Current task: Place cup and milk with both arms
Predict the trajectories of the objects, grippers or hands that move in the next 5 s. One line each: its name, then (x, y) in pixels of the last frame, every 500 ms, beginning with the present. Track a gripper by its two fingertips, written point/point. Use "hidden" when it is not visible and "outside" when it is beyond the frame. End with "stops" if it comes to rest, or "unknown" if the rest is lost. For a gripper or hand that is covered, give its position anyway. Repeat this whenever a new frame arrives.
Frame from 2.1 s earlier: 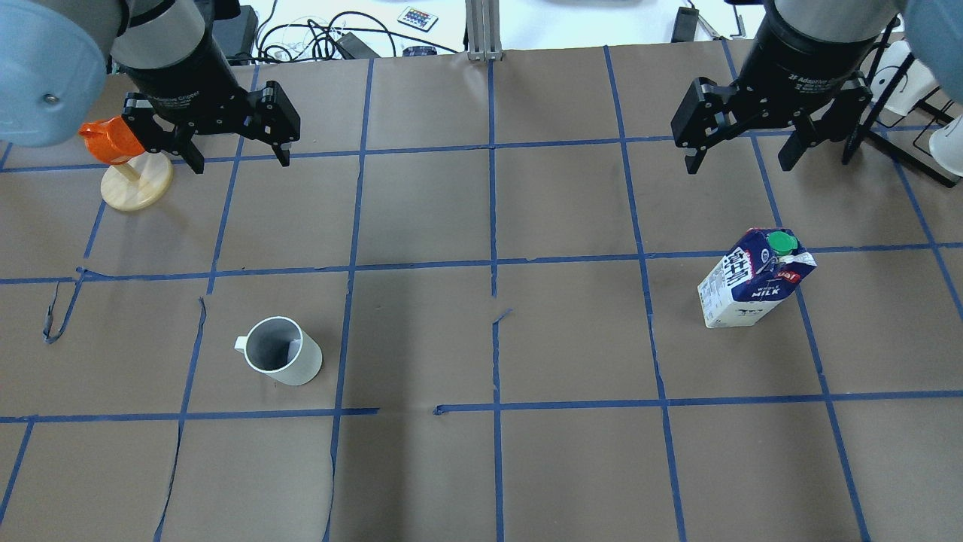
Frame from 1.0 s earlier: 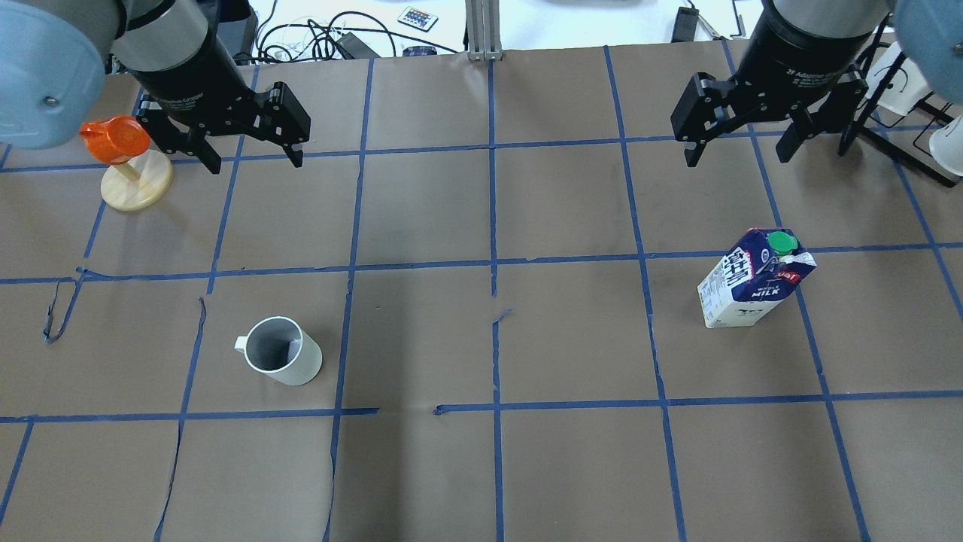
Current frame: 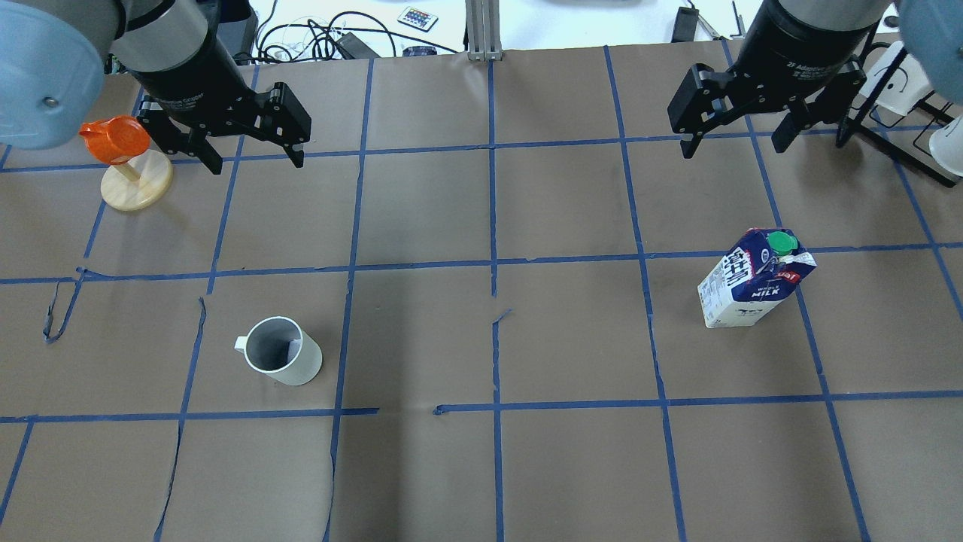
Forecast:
white mug: (281, 351) (281, 351) (281, 351) (281, 351) (281, 351) (281, 351) (281, 351) (283, 345) (305, 331) (379, 321) (454, 327)
robot's left gripper: (223, 168)/(297, 160) (224, 169)/(298, 161) (224, 172)/(299, 164) (224, 176)/(298, 169) (242, 229)/(312, 225) (264, 325)/(327, 325) (280, 349)/(331, 349) (303, 355)/(313, 355) (316, 320)/(318, 320) (410, 314)/(412, 314) (503, 319)/(505, 318)
robot's right gripper: (690, 152)/(774, 148) (691, 149)/(775, 145) (687, 151)/(770, 147) (685, 159)/(767, 155) (685, 162)/(766, 158) (690, 165)/(770, 163) (721, 173)/(796, 176) (724, 201)/(795, 206) (732, 220)/(802, 221) (744, 229)/(814, 224) (743, 240)/(809, 233)

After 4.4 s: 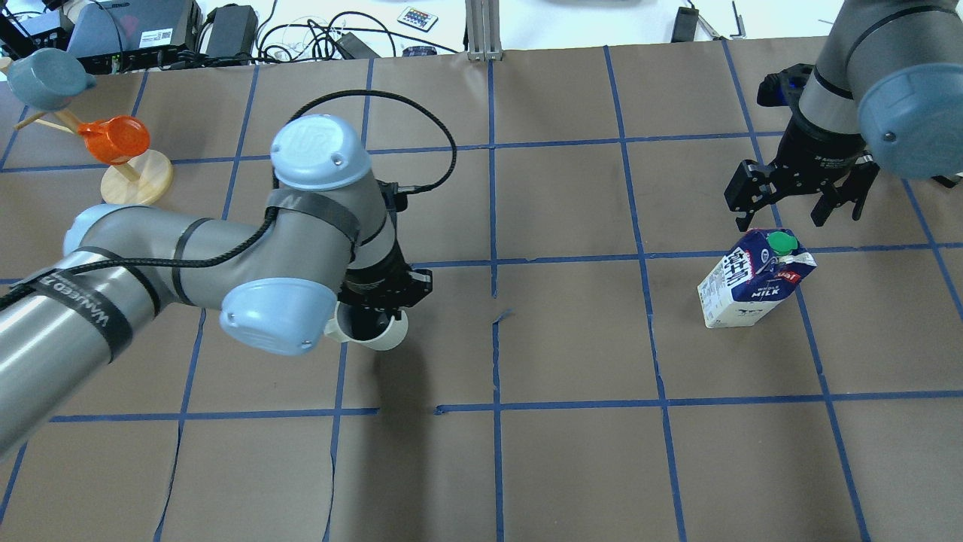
white mug: (369, 321) (443, 326) (497, 330) stops
blue and white milk carton: (755, 279) (755, 279) (755, 279) (755, 279) (755, 279) (755, 279) (756, 278) (759, 274) (719, 260) (650, 256) (605, 280)
robot's left gripper: (393, 313)/(395, 313) (494, 318)/(496, 318) (526, 329)/(528, 328) (506, 308)/(539, 302) (400, 233)/(466, 230) (262, 186)/(334, 185) (224, 193)/(301, 191) (224, 183)/(302, 181) (228, 169)/(305, 166) (228, 156)/(305, 152) (229, 150)/(306, 146)
robot's right gripper: (743, 227)/(813, 223) (743, 240)/(810, 233) (741, 238)/(804, 231) (748, 235)/(802, 229) (751, 239)/(796, 235) (749, 246)/(796, 242) (751, 248)/(796, 245) (761, 245)/(788, 244) (746, 207)/(774, 208) (650, 219)/(677, 220) (599, 249)/(626, 247)

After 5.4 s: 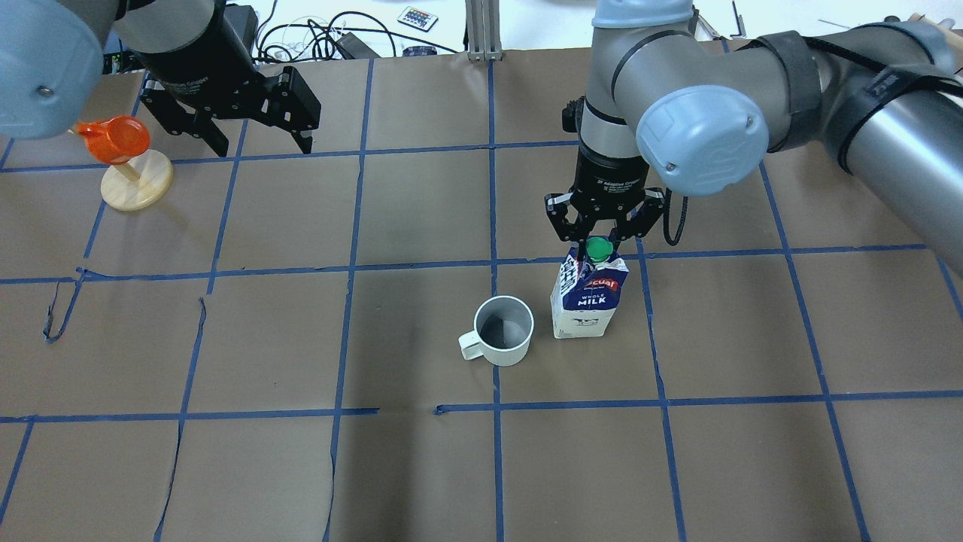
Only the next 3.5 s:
blue and white milk carton: (588, 291) (573, 292) (564, 291) stops
robot's right gripper: (583, 256)/(609, 255) (568, 258)/(594, 258) (558, 258)/(584, 258) (555, 242)/(611, 242) (612, 191)/(686, 190) (655, 183)/(736, 176) (670, 193)/(752, 185) (679, 199)/(763, 191)

